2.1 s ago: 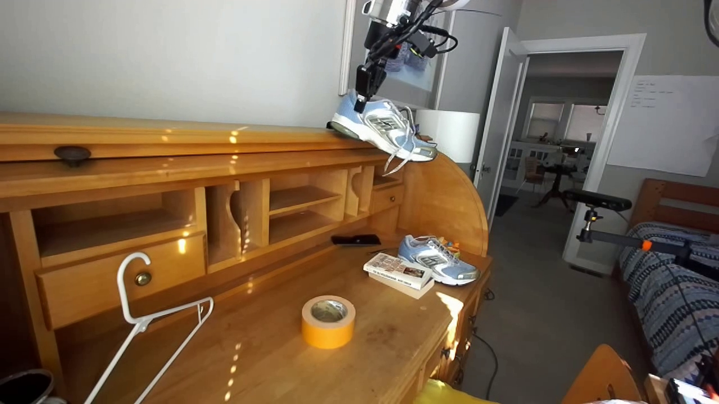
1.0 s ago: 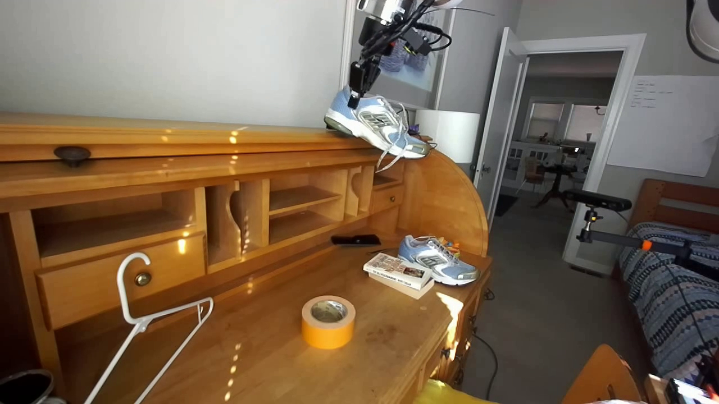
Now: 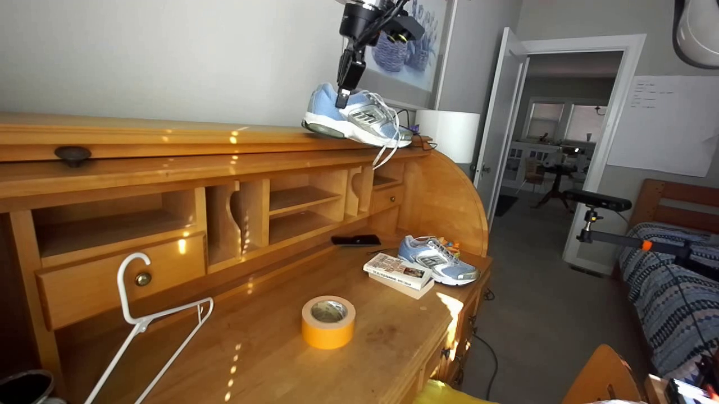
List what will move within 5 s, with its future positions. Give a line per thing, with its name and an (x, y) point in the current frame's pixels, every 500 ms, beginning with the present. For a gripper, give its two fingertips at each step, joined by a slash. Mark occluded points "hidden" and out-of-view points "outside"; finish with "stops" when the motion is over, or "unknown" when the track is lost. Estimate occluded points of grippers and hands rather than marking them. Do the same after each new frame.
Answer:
blue and white sneaker: (354, 119) (340, 113) (333, 109) (334, 109) (333, 109) (332, 109) stops
gripper: (340, 108)/(341, 108) (334, 105)/(336, 106) (342, 101)/(345, 102) (345, 103)/(348, 104) (345, 105)/(348, 105) (347, 105)/(351, 106) (352, 103)/(356, 104) (358, 104)/(362, 105) (360, 109)/(364, 110) (356, 110)/(359, 111) (354, 109)/(357, 110)

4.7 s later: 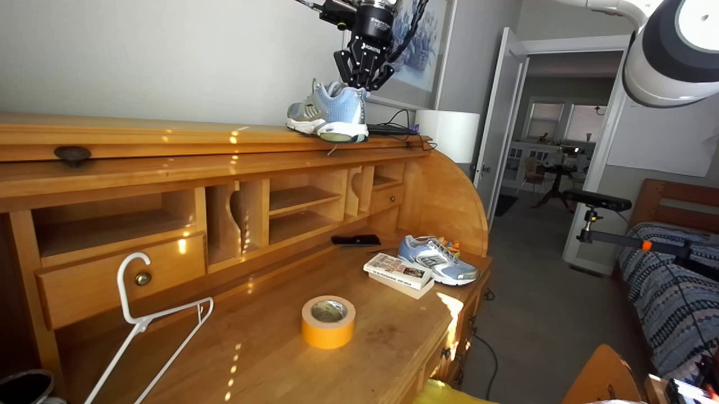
blue and white sneaker: (330, 113) (330, 114) (330, 115) (330, 116) (330, 116) (329, 115) (315, 110) stops
gripper: (355, 109)/(359, 110) (355, 110)/(358, 111) (357, 115)/(361, 115) (357, 115)/(361, 115) (358, 115)/(361, 116) (354, 113)/(357, 114) (334, 106)/(338, 107) (321, 105)/(324, 106) stops

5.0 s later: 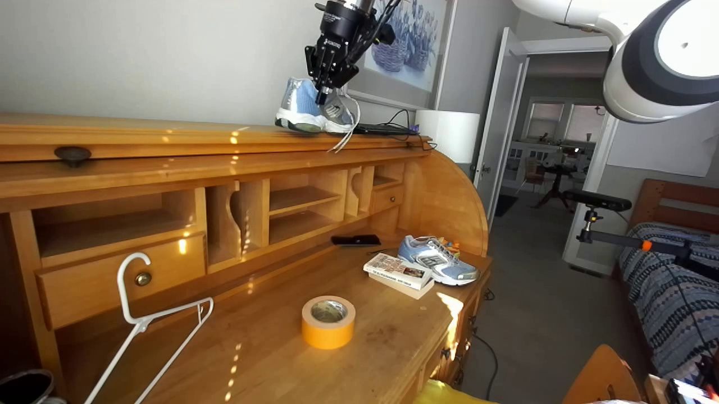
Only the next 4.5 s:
gripper: (317, 103)/(320, 104) (319, 106)/(322, 108) (314, 100)/(317, 101) (315, 101)/(319, 103) (318, 106)/(321, 108) (320, 107)/(323, 108) (315, 97)/(333, 106) (304, 71)/(337, 90) (323, 71)/(364, 86) (331, 67)/(373, 82)

